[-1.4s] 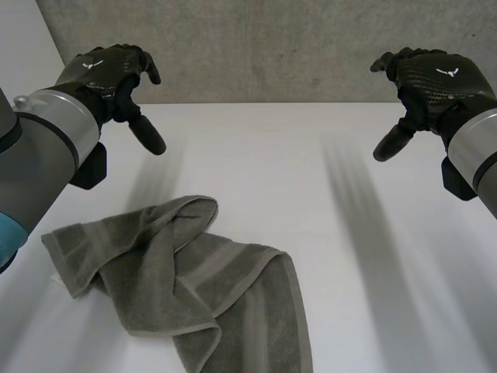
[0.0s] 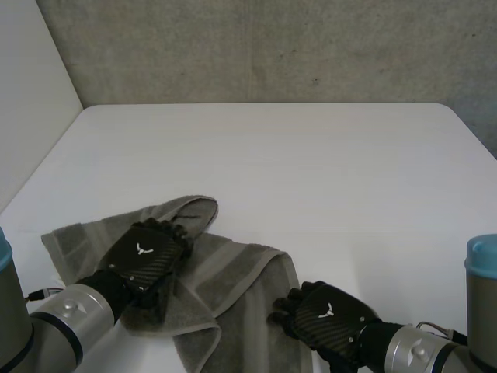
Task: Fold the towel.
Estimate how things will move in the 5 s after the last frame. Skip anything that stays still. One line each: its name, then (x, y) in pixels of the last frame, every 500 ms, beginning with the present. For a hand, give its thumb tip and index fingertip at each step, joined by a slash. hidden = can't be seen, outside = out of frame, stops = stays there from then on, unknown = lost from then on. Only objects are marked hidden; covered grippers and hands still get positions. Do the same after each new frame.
gray towel: (194, 286) (194, 286) (194, 286) (197, 283) (203, 274) (209, 265) (217, 261) (224, 258) (233, 239) (264, 169) (248, 151)
left robot hand: (155, 320)/(189, 250) (152, 329)/(187, 259) (149, 339)/(185, 268) (147, 345)/(182, 274) (146, 345)/(179, 274) (144, 346)/(177, 274) (145, 340)/(174, 274) (149, 323)/(172, 273) (148, 260)/(160, 239) (106, 112)/(116, 94) (114, 91)/(122, 68)
right robot hand: (330, 371)/(271, 319) (315, 371)/(266, 324) (300, 371)/(260, 330) (302, 354)/(272, 318) (332, 307)/(311, 279) (361, 260)/(349, 240) (377, 239)/(369, 223) (382, 237)/(374, 220) (394, 209)/(384, 190) (426, 85)/(410, 58) (366, 48)/(354, 30)

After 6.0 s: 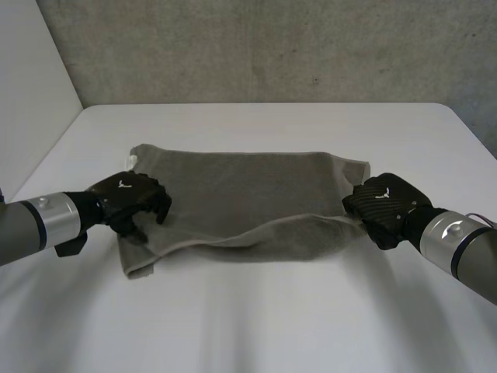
gray towel: (241, 205) (241, 205) (241, 205) (241, 205) (241, 205) (250, 171) (261, 128) (272, 85) (269, 144) (271, 190) (289, 193)
left robot hand: (144, 240)/(161, 221) (128, 265)/(144, 223) (126, 284)/(136, 243) (128, 280)/(133, 249) (130, 260)/(133, 244) outside outside outside outside (123, 195)/(131, 186) (130, 170)/(137, 160)
right robot hand: (363, 224)/(347, 208) (367, 230)/(352, 214) (365, 237)/(350, 220) (363, 242)/(349, 226) (361, 246)/(348, 230) outside outside outside outside (424, 183)/(410, 166) (444, 171)/(430, 151)

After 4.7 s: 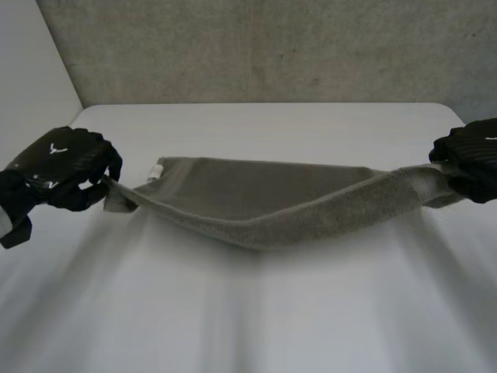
gray towel: (273, 200) (299, 189) (294, 187) (287, 195) (288, 195) (296, 195) (311, 199) (267, 199) stops
left robot hand: (105, 188)/(114, 179) (147, 159)/(152, 148) (165, 158)/(172, 137) (150, 140)/(160, 88) (146, 201)/(150, 152) (148, 200)/(147, 149) (145, 201)/(144, 149) (166, 207)/(169, 153) (238, 226)/(254, 165) (241, 217)/(257, 159) (225, 207)/(229, 154)
right robot hand: (450, 181)/(434, 160) (440, 165)/(428, 145) (412, 157)/(405, 137) (420, 152)/(412, 85) (415, 222)/(397, 168) (428, 197)/(419, 174) (392, 151)/(384, 127) (246, 199)/(232, 165) (346, 248)/(318, 190) (333, 235)/(313, 194) (333, 239)/(313, 200)

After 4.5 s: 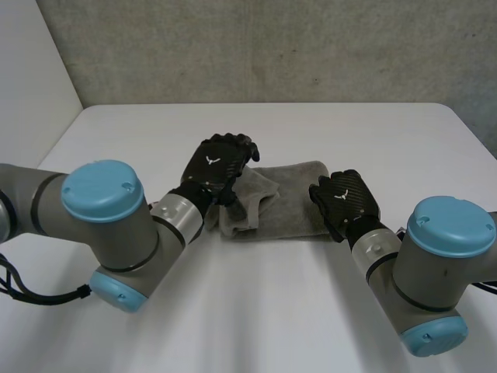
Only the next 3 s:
gray towel: (269, 201) (266, 200) (264, 199) (263, 199) (261, 198) (257, 198) (252, 198)
left robot hand: (241, 217)/(257, 159) (225, 207)/(229, 154) (214, 201)/(209, 152) (223, 210)/(222, 163) (219, 198)/(214, 156) (204, 206)/(200, 168) (186, 221)/(186, 186)
right robot hand: (333, 235)/(313, 194) (333, 239)/(313, 200) (333, 243)/(314, 206) (333, 246)/(313, 209) (334, 248)/(314, 211) (329, 247)/(309, 207) (322, 245)/(302, 200)

